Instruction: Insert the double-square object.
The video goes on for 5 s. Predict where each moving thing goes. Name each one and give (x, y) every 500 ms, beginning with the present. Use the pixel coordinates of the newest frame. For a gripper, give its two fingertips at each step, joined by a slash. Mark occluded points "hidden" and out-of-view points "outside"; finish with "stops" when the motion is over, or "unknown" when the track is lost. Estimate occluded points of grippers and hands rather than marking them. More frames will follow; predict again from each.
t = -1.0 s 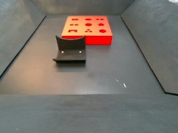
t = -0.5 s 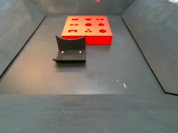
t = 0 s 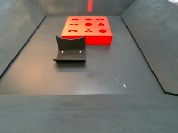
red double-square peg: (90, 2) (81, 5) (82, 7) (83, 9) (79, 10) (75, 11) (75, 12) (74, 13) (74, 16) (72, 20) (72, 23)
robot gripper: outside (84, 3)/(79, 2) (85, 5)/(81, 4) (86, 7)/(82, 6) (81, 8)/(78, 6) (76, 9)/(74, 8) (76, 10)/(75, 9) (74, 11)/(74, 9) (73, 13)/(74, 12) (71, 18)/(73, 16) (71, 22)/(73, 20)

